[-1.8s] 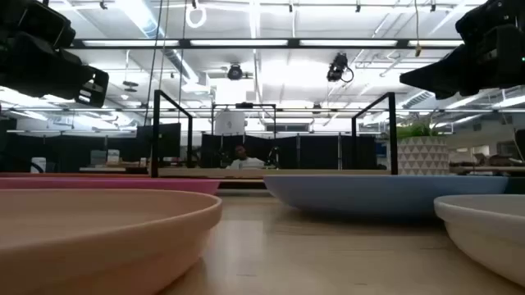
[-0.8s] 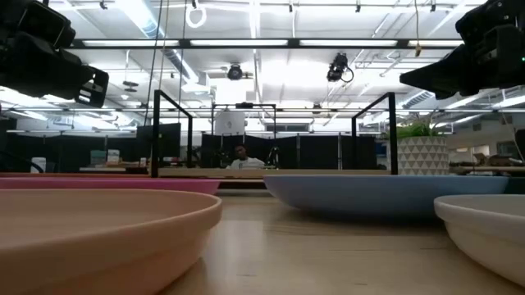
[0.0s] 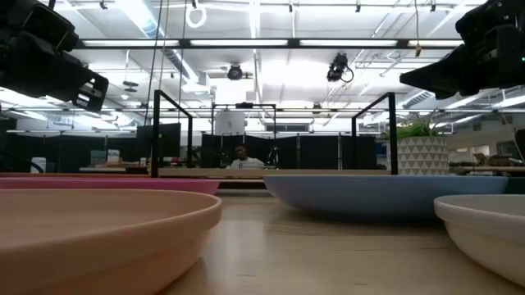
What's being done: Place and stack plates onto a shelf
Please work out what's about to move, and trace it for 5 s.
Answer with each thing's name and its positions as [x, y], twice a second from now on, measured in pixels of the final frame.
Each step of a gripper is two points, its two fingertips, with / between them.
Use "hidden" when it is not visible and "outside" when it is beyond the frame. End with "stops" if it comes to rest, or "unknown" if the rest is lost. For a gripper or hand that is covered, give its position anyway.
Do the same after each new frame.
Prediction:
robot's left gripper: [90, 78]/[88, 77] [91, 72]/[90, 72] [91, 72]/[90, 71] [91, 72]/[90, 71] [92, 71]/[90, 71] [96, 42]/[95, 41] [97, 10]/[96, 9] outside [119, 10]/[118, 9] [139, 46]/[139, 45] [138, 40]/[138, 39]
robot's right gripper: [399, 80]/[399, 80] [399, 80]/[399, 80] [399, 80]/[399, 80] [399, 80]/[399, 80] [399, 80]/[399, 80] [399, 70]/[399, 70] [414, 36]/[413, 37] [404, 54]/[404, 54] [414, 103]/[401, 105] [482, 132]/[433, 132] [520, 202]/[471, 190]

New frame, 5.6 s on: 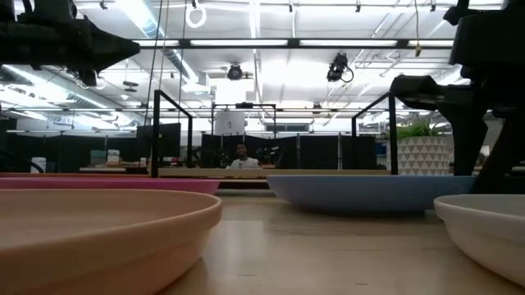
light blue plate: [371, 193] [361, 193] [361, 193] [361, 193] [355, 193] [350, 184] [345, 171] [336, 159] [320, 147] [321, 155] [324, 158]
robot's left gripper: [140, 50]/[140, 48] [141, 52]/[140, 45] [140, 51]/[136, 41] [140, 59]/[136, 49] [140, 66]/[136, 58] stops
robot's right gripper: [473, 197]/[462, 194] [439, 154]/[432, 152] [452, 162]/[436, 158] [481, 181]/[440, 172] [450, 195]/[435, 191] [444, 194]/[441, 193] [438, 189]/[436, 189] [411, 139]/[409, 139] [373, 147]/[372, 147] [351, 155]/[351, 155] [344, 158]/[343, 158]

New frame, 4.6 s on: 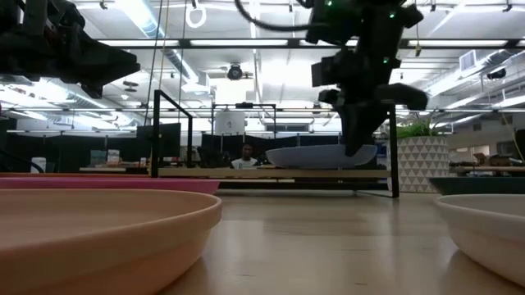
magenta plate: [108, 196] [108, 196] [108, 196] [108, 196] [108, 196] [108, 196] [108, 196] [133, 178] [148, 179] [188, 147] [227, 115]
robot's right gripper: [349, 156]/[348, 156] [344, 158]/[343, 158] [341, 149]/[338, 147] [302, 116]/[292, 112] [262, 115]/[247, 101] [223, 178]/[204, 155] [221, 190]/[209, 179] [220, 190]/[217, 188] [219, 188]/[219, 188] [225, 171]/[225, 171] [280, 116]/[280, 116]

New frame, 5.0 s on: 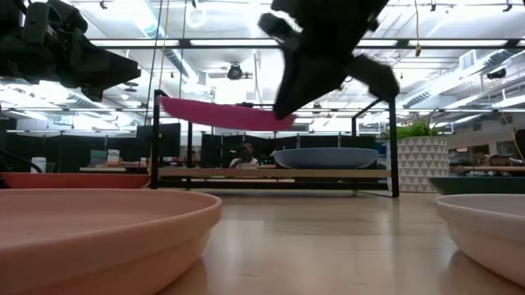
magenta plate: [227, 115] [284, 133] [313, 143] [319, 148] stops
dark green plate: [497, 190] [497, 190] [497, 190] [497, 190] [497, 190] [497, 190] [497, 190] [497, 190] [458, 180] [430, 168] [387, 154]
robot's right gripper: [280, 116]/[280, 116] [320, 122]/[320, 122] [324, 136]/[324, 136] [330, 137]/[330, 137] [328, 123]/[327, 122] [363, 121]/[359, 122] [465, 162]/[457, 162] [491, 195]/[479, 193] [495, 200]/[494, 199] [466, 135]/[465, 136] [380, 90]/[379, 90]

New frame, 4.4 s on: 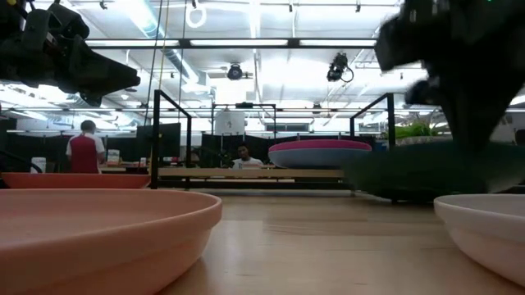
dark green plate: [438, 170] [395, 157] [353, 144] [310, 130] [317, 138] [321, 143] stops
robot's left gripper: [140, 81]/[136, 75] [140, 82]/[136, 75] [140, 81]/[136, 75] [140, 81]/[136, 75] [140, 82]/[136, 75] [140, 82]/[136, 75] [140, 81]/[137, 74] [122, 66]/[110, 57] [120, 84]/[108, 76] [113, 80]/[102, 64] [93, 121]/[90, 99]
robot's right gripper: [475, 153]/[474, 153] [394, 94]/[393, 94] [333, 101]/[332, 100] [328, 135]/[328, 135] [332, 139]/[330, 138] [323, 132]/[321, 131] [326, 138]/[324, 135] [308, 116]/[306, 114] [309, 122]/[306, 120] [316, 121]/[311, 117] [324, 131]/[320, 126]

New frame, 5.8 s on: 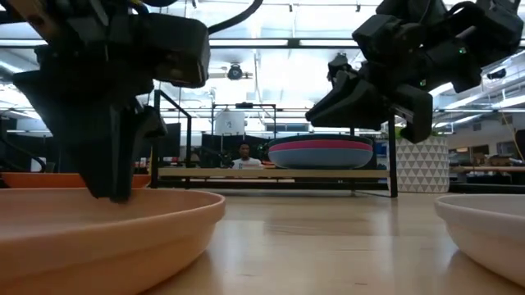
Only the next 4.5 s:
peach plate: [90, 241] [90, 241] [90, 241] [93, 240] [105, 233] [165, 160] [205, 139] [223, 141] [219, 155] [220, 162]
robot's left gripper: [119, 201]/[104, 196] [139, 169]/[137, 167] [145, 193]/[135, 189] [137, 200]/[133, 200] [151, 186]/[150, 186] [213, 131]/[213, 131] [231, 111]/[231, 111] [220, 128]/[220, 128] [216, 141]/[217, 141] [240, 119]/[241, 116]
robot's right gripper: [311, 122]/[306, 118] [313, 127]/[308, 124] [314, 131]/[310, 127] [316, 133]/[311, 130] [318, 137]/[313, 134] [317, 127]/[312, 125] stops

